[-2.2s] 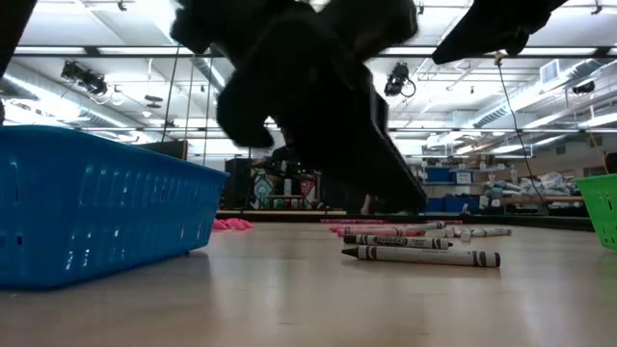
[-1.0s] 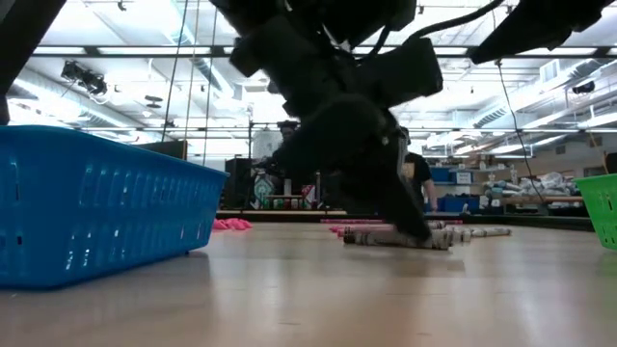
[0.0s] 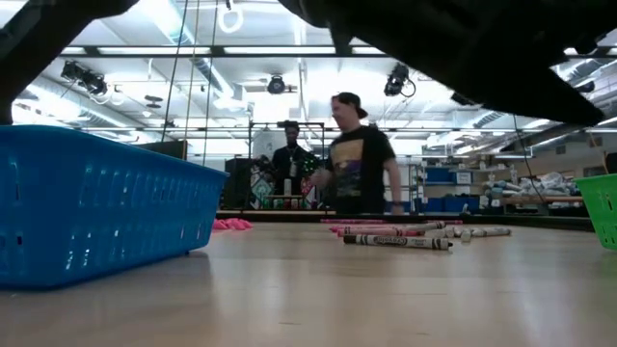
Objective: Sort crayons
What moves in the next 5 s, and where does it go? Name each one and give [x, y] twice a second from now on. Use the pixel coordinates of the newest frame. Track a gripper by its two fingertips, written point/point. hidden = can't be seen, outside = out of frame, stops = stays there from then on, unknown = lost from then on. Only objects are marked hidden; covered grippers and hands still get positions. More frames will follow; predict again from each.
robot's left gripper: [595, 116]/[596, 116] outside outside outside outside [523, 146]/[522, 148] [417, 99]/[415, 98] [332, 88]/[330, 87] [276, 58]/[274, 57] [246, 86]/[244, 85] [257, 73]/[251, 69]
robot's right gripper: [492, 79]/[493, 79] [495, 81]/[495, 80] [494, 78]/[495, 78] [494, 79]/[495, 79] [499, 68]/[499, 68] [507, 82]/[508, 83] [482, 61]/[482, 61] [442, 67]/[442, 68] [407, 88]/[408, 92] [371, 134]/[372, 138] [387, 225]/[388, 223]

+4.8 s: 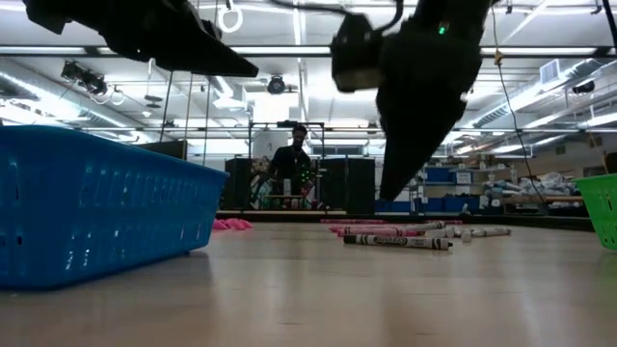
black crayon: [398, 242] [398, 242] [397, 242] [410, 219] [457, 102] hidden hidden hidden hidden hidden hidden
robot's left gripper: [257, 72]/[251, 70] [257, 76]/[251, 73] [256, 78]/[250, 75] [255, 79]/[249, 76] [257, 87]/[253, 88] [260, 97]/[259, 98] [268, 89]/[269, 89] [267, 90]/[268, 90] [266, 92]/[267, 92] [263, 98]/[264, 98] [231, 82]/[230, 80]
robot's right gripper: [387, 200]/[387, 201] [383, 227]/[385, 226] [397, 247]/[397, 247] [408, 222]/[408, 221] [459, 104]/[458, 106] outside outside [609, 112]/[596, 116] [485, 168]/[476, 166] [476, 209]/[461, 207] [477, 226]/[459, 224]

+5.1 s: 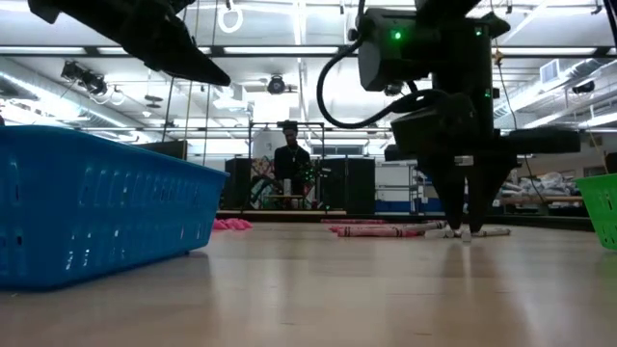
white crayon: [466, 235] [474, 235] [397, 183] [265, 83] [170, 80] [115, 164] [60, 248] stops
white crayon: [478, 232] [545, 234] [590, 235] hidden hidden hidden hidden hidden hidden hidden hidden
robot's left gripper: [230, 82]/[228, 80] [223, 49]/[218, 43] [209, 33]/[201, 26] outside outside outside stops
robot's right gripper: [476, 231]/[458, 229] [470, 243]/[468, 242] [383, 179]/[379, 179] [249, 47]/[249, 51] [141, 43]/[142, 46] [124, 123]/[121, 115] [339, 102]/[334, 101] [487, 125]/[482, 125] [565, 148]/[570, 146] [598, 157]/[612, 155] [615, 170]/outside

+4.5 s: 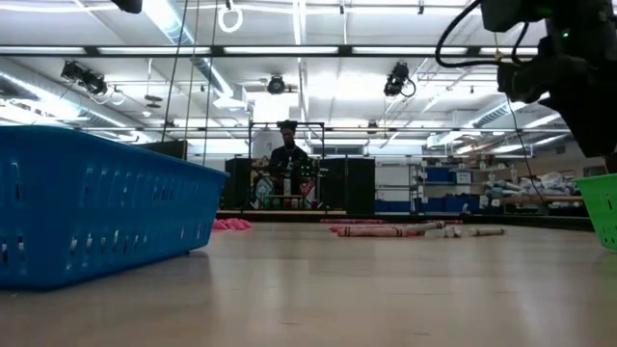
white crayon: hidden hidden hidden hidden hidden hidden hidden hidden hidden [521, 234] [496, 232]
robot's right gripper: [598, 157]/[612, 155] [615, 170]/outside outside outside outside outside outside outside outside/[615, 230] [534, 217]/[538, 211] [507, 226]/[518, 220]

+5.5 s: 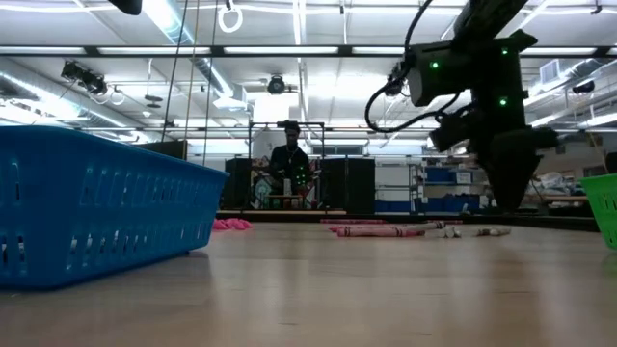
white crayon: [500, 232] [503, 232] [505, 231] [516, 232] [516, 232] [516, 232] [502, 224] [471, 183] [437, 108] [315, 55] [210, 49]
robot's left gripper: outside [201, 9]/outside [214, 37]/[212, 28] [214, 37]/[211, 28] [225, 55]/[220, 46] [193, 22]/[181, 15] [189, 30]/[176, 24] [191, 33]/[179, 28] [192, 34]/[180, 28] [189, 34]/[177, 27] [177, 20]/[164, 10]
robot's right gripper: [512, 212]/[505, 208] [510, 224]/[496, 220] [521, 235]/[506, 230] [526, 237]/[506, 234] [526, 238]/[510, 236] [522, 238]/[518, 237] [507, 226]/[503, 226] [473, 186]/[470, 186] [459, 101]/[456, 103] [309, 72]/[307, 74] [193, 43]/[192, 44]

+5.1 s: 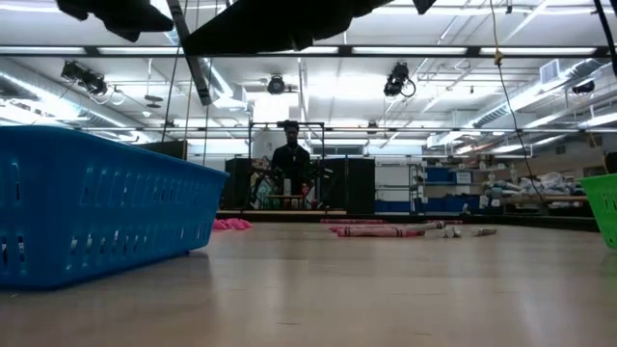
white crayon: [189, 48] [183, 28] [169, 2] hidden hidden hidden hidden hidden [132, 30] [148, 83] [167, 95]
robot's left gripper: [172, 25]/[157, 13] [174, 51]/[159, 40] [167, 62]/[149, 52] [178, 57]/[163, 46] [196, 28]/[182, 14] outside outside [174, 17]/[171, 14] [126, 73]/[121, 69] [109, 153]/[105, 150] [97, 171]/[96, 168]
robot's right gripper: [189, 46]/[189, 47] [180, 28]/[182, 29] outside outside outside outside outside outside [280, 70]/[282, 74] [289, 67]/[292, 72] [359, 91]/[359, 94]

